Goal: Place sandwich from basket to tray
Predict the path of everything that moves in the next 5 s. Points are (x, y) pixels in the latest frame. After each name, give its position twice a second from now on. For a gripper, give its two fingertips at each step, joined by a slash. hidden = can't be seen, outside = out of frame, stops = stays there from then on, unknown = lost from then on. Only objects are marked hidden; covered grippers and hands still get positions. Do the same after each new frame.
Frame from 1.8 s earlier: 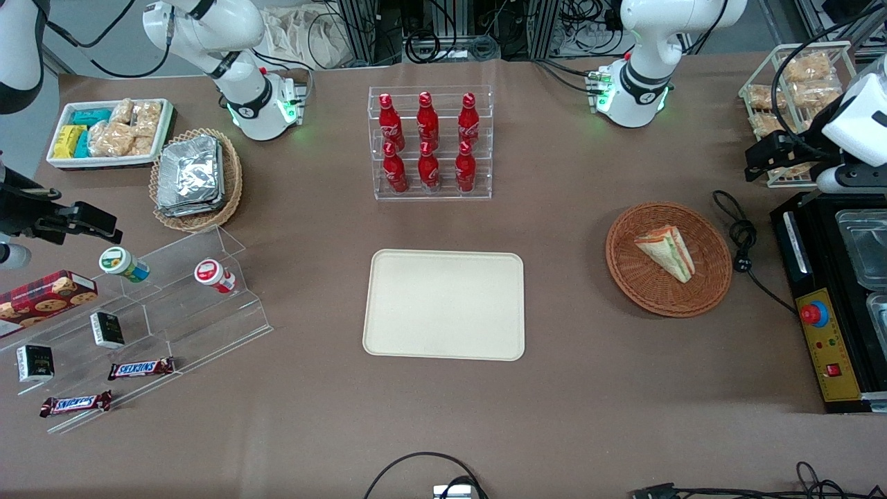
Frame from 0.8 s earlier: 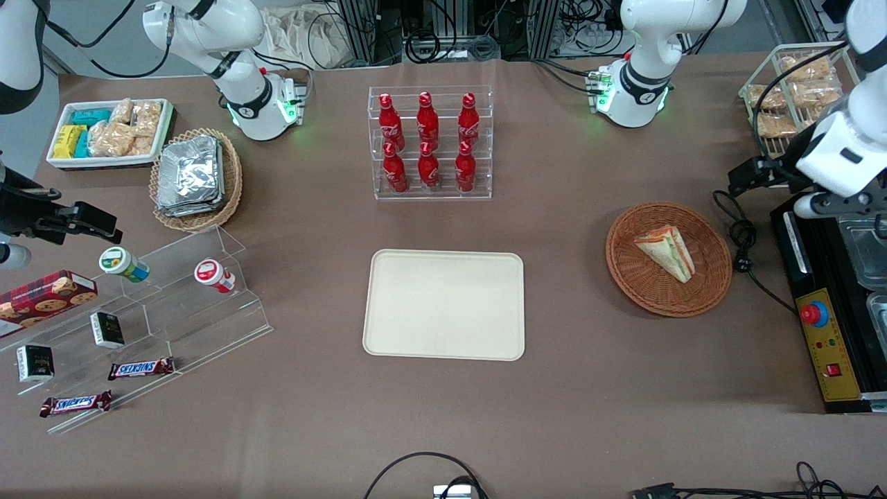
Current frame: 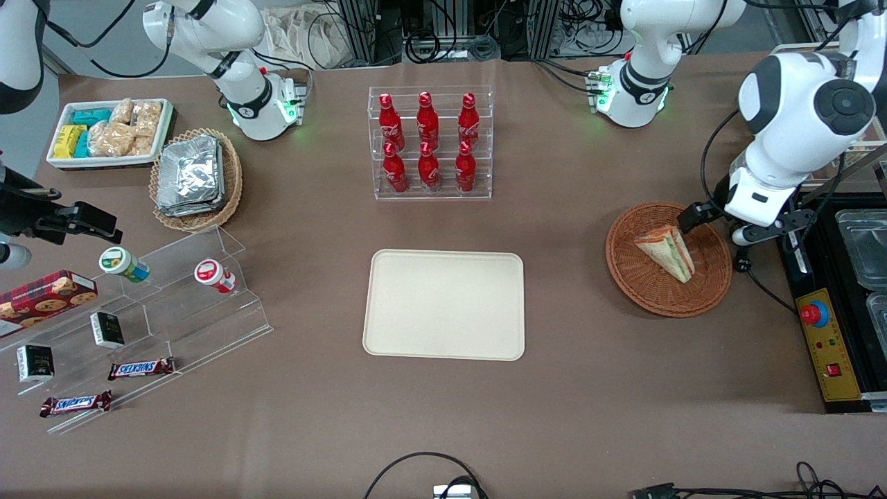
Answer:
wrapped triangular sandwich: (668, 252) (668, 252) (668, 252) (668, 252) (668, 252) (668, 255) (679, 257) (694, 256) (689, 253) (653, 257) (611, 265)
gripper: (685, 229)/(725, 217) (674, 244)/(709, 228) (665, 255)/(696, 238) (657, 256)/(685, 239) (651, 255)/(678, 237) (654, 253)/(668, 244) (662, 253)/(674, 247) (684, 250)/(697, 243) (686, 242)/(701, 235) (640, 248)/(656, 241) (599, 255)/(613, 249)

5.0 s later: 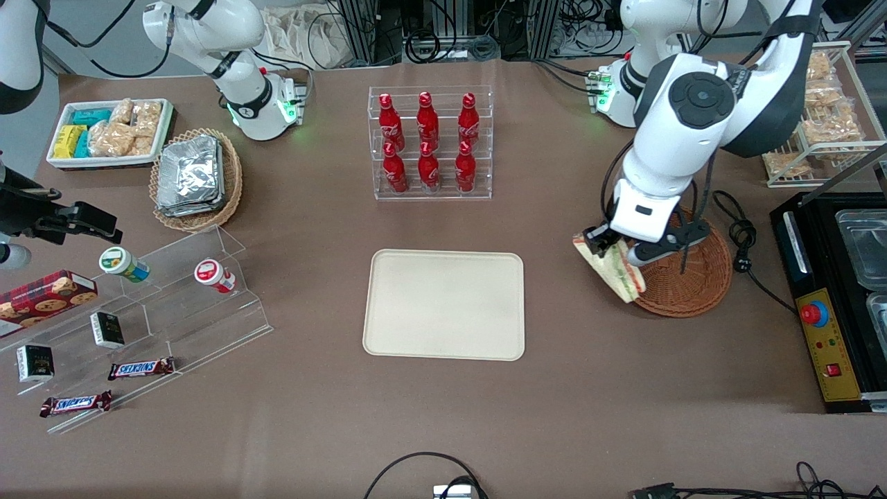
wrapped triangular sandwich: (613, 265) (569, 274) (534, 280) (506, 286) (497, 291) (488, 295) stops
gripper: (600, 255)/(615, 249) (557, 255)/(574, 254) (525, 260)/(543, 262) (499, 264)/(513, 266) (492, 270)/(505, 273) (484, 277)/(497, 280) (481, 281)/(497, 285) (472, 281)/(508, 288) (490, 300)/(531, 298) (543, 316)/(586, 303) (589, 310)/(636, 299)

